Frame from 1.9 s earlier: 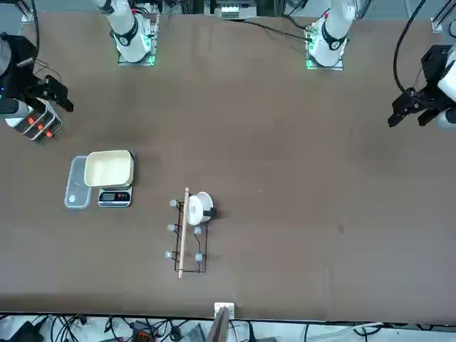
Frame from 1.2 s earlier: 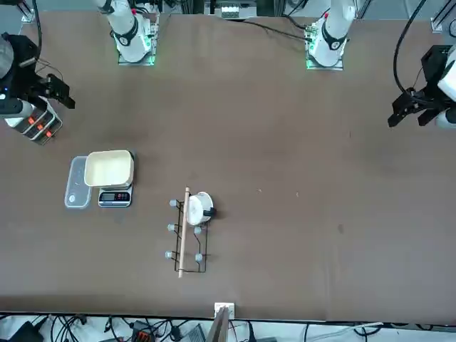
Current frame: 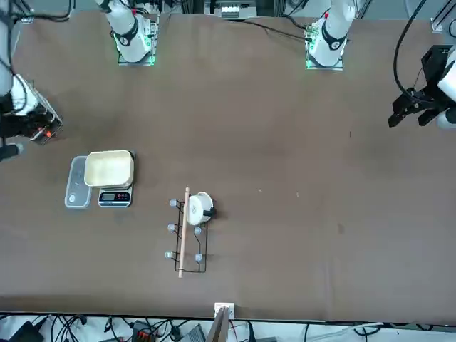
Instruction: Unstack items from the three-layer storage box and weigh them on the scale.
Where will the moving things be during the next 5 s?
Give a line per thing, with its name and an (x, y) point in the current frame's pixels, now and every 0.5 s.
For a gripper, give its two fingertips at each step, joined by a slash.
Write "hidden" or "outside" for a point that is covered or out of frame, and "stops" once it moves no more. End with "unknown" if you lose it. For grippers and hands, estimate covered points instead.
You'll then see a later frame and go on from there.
translucent drawer with orange handle: (35, 121) (35, 121) (35, 121) (35, 121) (35, 121) (35, 121) (35, 121) (35, 121) (35, 121) (37, 129) (39, 136)
left gripper: (51, 120)/(46, 116) (33, 125)/(27, 114) (42, 114)/(31, 101) (43, 115)/(33, 101) (42, 116)/(32, 102) (41, 116)/(32, 103) (38, 113)/(32, 103) (36, 110)/(32, 103) (40, 113)/(33, 105) (46, 121)/(38, 113) (50, 127)/(43, 121)

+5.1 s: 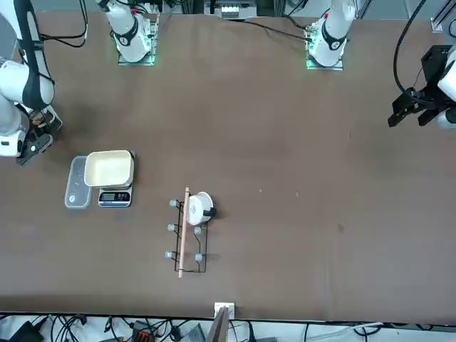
brown toy chicken drumsticks: hidden hidden (40, 133) (40, 133) (40, 133) (41, 135) (41, 137) (40, 136) (37, 136) (39, 140) (64, 151)
left gripper: (51, 128)/(44, 123) (51, 130)/(44, 124) (49, 138)/(41, 124) (46, 132)/(37, 118) (42, 126)/(33, 111) (47, 131)/(38, 117) (47, 133)/(39, 126) (45, 132)/(37, 127) (42, 133)/(34, 132) (46, 139)/(35, 147) (71, 152)/(61, 157)

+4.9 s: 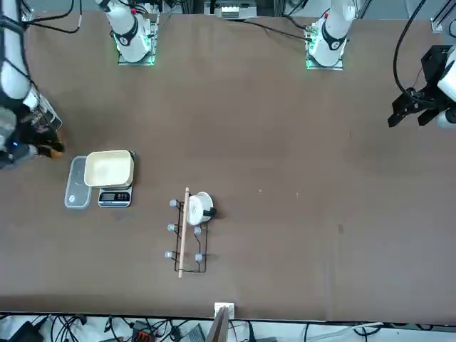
translucent drawer with orange handle: (39, 138) hidden hidden hidden hidden hidden hidden hidden hidden (35, 121) (35, 121)
brown toy chicken drumsticks: (57, 148) (86, 159) (106, 167) (113, 171) stops
left gripper: (63, 149)/(53, 156) (92, 162)/(84, 159) (107, 171)/(100, 162) (98, 168)/(92, 157) (70, 151)/(65, 140) (57, 139)/(52, 129) (56, 136)/(51, 125) (55, 133)/(50, 121) (54, 129)/(48, 117) (51, 123)/(43, 112) (51, 124)/(42, 113)

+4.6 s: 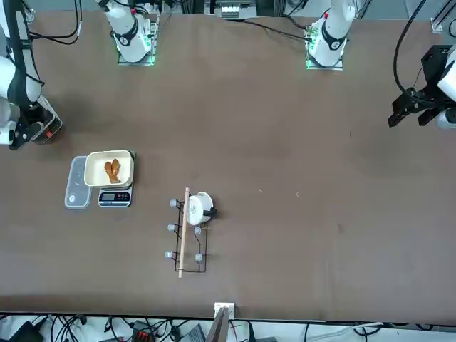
left gripper: (51, 121)/(41, 110) (51, 125)/(42, 114) (51, 128)/(43, 118) (51, 131)/(45, 120) (53, 131)/(46, 120) (54, 130)/(47, 120) (53, 130)/(47, 120) (50, 127)/(44, 119) stops

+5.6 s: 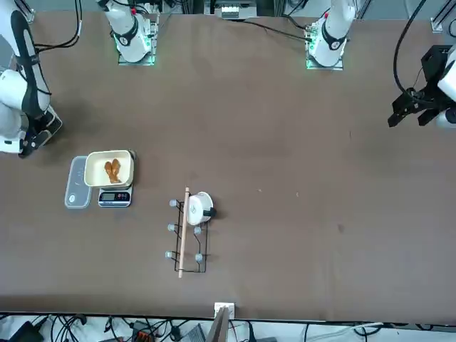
translucent drawer with orange handle: (44, 128) (46, 135) (49, 143) stops
left gripper: (50, 127)/(46, 122) (54, 133)/(49, 128) (58, 140)/(54, 135) (54, 139)/(50, 132) (50, 138)/(46, 129) (46, 137)/(41, 126) (48, 135)/(41, 124) (50, 133)/(41, 122) (52, 136)/(44, 124) (53, 141)/(51, 127) (54, 140)/(52, 127)

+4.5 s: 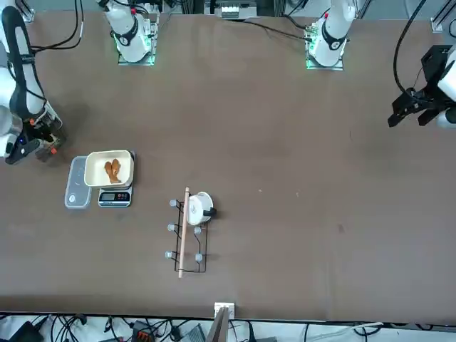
small beige toy food: (50, 140) (50, 140) (50, 140) (50, 140) (50, 140) (50, 140) (49, 141) (47, 142) (46, 144) (64, 152) (83, 162)
left gripper: (53, 141)/(51, 127) (54, 140)/(52, 127) (54, 140)/(53, 127) (55, 139)/(54, 127) (57, 140)/(53, 130) (57, 140)/(50, 133) (56, 140)/(48, 135) (55, 141)/(47, 136) (54, 142)/(45, 138) (73, 151)/(62, 153) (92, 160)/(81, 164)

